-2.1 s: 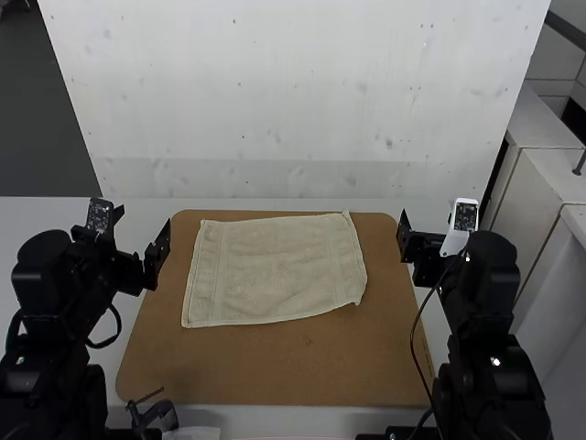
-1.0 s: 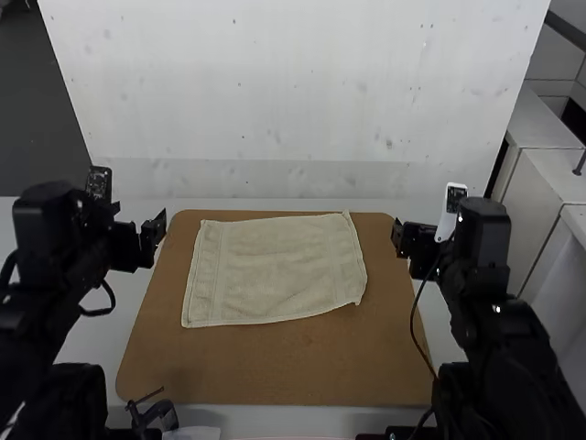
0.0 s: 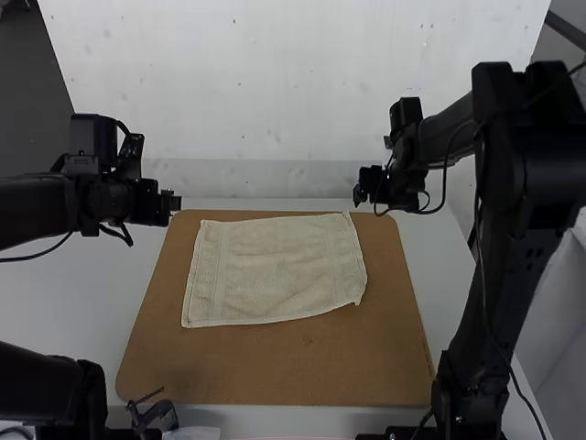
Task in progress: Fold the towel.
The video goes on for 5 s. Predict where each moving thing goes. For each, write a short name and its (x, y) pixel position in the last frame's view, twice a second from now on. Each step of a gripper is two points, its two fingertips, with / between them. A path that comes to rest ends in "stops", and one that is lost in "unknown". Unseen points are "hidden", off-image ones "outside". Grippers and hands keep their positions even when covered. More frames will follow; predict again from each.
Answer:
beige towel: (274, 269) (274, 269) (274, 269) (274, 269) (274, 269) (274, 269) (274, 269) (278, 256) (284, 229) (284, 223) (285, 236)
left gripper: (180, 205)/(137, 202) (180, 210)/(137, 206) (180, 214)/(137, 210) (195, 219)/(156, 215) (213, 225)/(180, 220) (214, 229)/(194, 225) (208, 227)/(204, 225) (211, 209)/(208, 207) (216, 176)/(212, 175) (215, 171)/(211, 170) (211, 205)/(207, 204)
right gripper: (356, 205)/(390, 209) (347, 214)/(371, 215) (339, 222)/(353, 221) (337, 224)/(346, 222) (338, 224)/(343, 222) (338, 224)/(343, 222) (338, 224)/(343, 222) (343, 208)/(348, 206) (352, 182)/(357, 181) (356, 189)/(361, 188) (360, 209)/(365, 208)

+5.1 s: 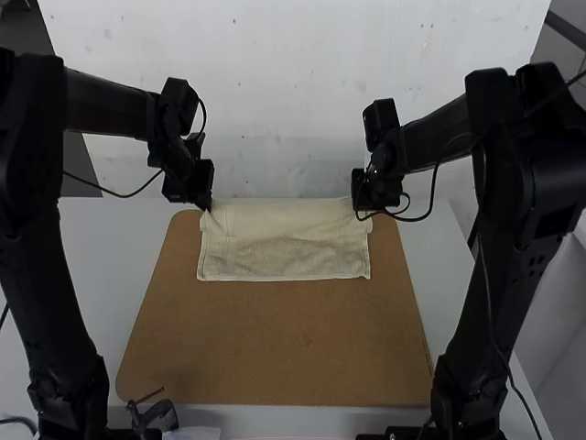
beige towel: (285, 238) (284, 247) (284, 253) (285, 260) (285, 259) (285, 258) (285, 259) (285, 260) (285, 260) (310, 258) (359, 254)
left gripper: (210, 212)/(206, 211) (201, 224)/(198, 222) (202, 237)/(198, 235) (203, 251)/(199, 249) (205, 249)/(201, 247) (208, 247)/(203, 245) (203, 221)/(184, 224) (194, 172)/(153, 186) (193, 189)/(152, 200) (191, 197)/(150, 207) (190, 203)/(149, 214)
right gripper: (361, 213)/(366, 212) (362, 235)/(367, 234) (365, 247)/(370, 246) (366, 259)/(372, 258) (362, 254)/(368, 254) (360, 249)/(366, 248) (356, 251)/(373, 250) (349, 253)/(386, 254) (353, 265)/(376, 265) (383, 259)/(392, 257) (432, 253)/(440, 251)

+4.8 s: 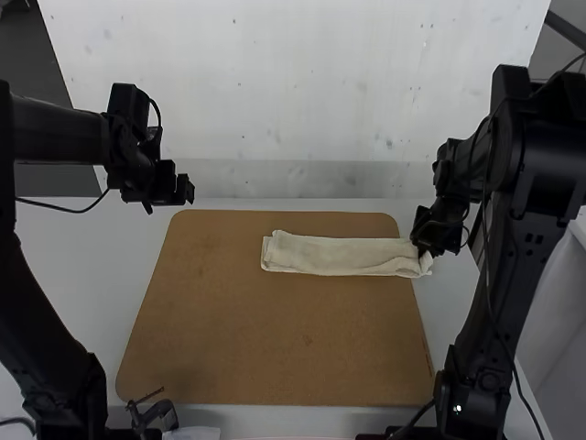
beige towel: (346, 255) (378, 252) (376, 249) (360, 247) (353, 247) (352, 246) (352, 246) (348, 245) stops
left gripper: (191, 203)/(150, 213) (189, 205)/(148, 215) (185, 209)/(144, 220) (181, 210)/(141, 220) (182, 211)/(141, 222) (182, 212)/(141, 223) (182, 212)/(141, 224) (181, 204)/(138, 220) (182, 204)/(138, 220) (180, 197)/(134, 211) (164, 161)/(115, 168)
right gripper: (419, 256)/(428, 254) (451, 248)/(460, 245) (417, 226)/(425, 224) (348, 230)/(357, 227) (326, 236)/(336, 233) (332, 218)/(343, 218) (328, 235)/(337, 236) (311, 238)/(320, 240) (307, 230)/(321, 232) (331, 183)/(366, 184) (366, 174)/(408, 177)

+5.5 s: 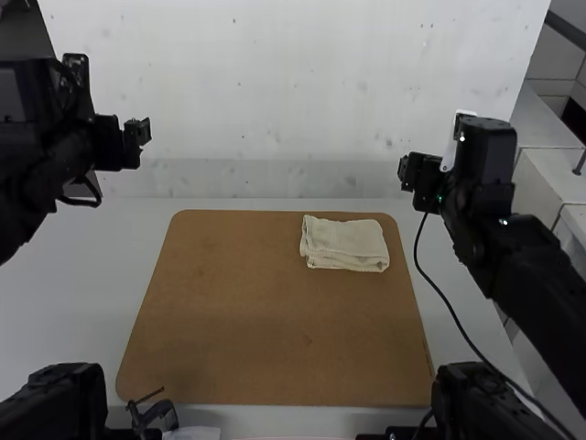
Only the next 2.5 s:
left gripper: (148, 126)/(95, 125) (148, 139)/(94, 135) (148, 152)/(92, 145) (155, 178)/(102, 168) (164, 206)/(115, 195) (169, 224)/(123, 211)
right gripper: (401, 166)/(450, 170) (410, 173)/(459, 179) (419, 179)/(469, 188) (415, 190)/(464, 198) (408, 202)/(456, 208) (404, 209)/(451, 214)

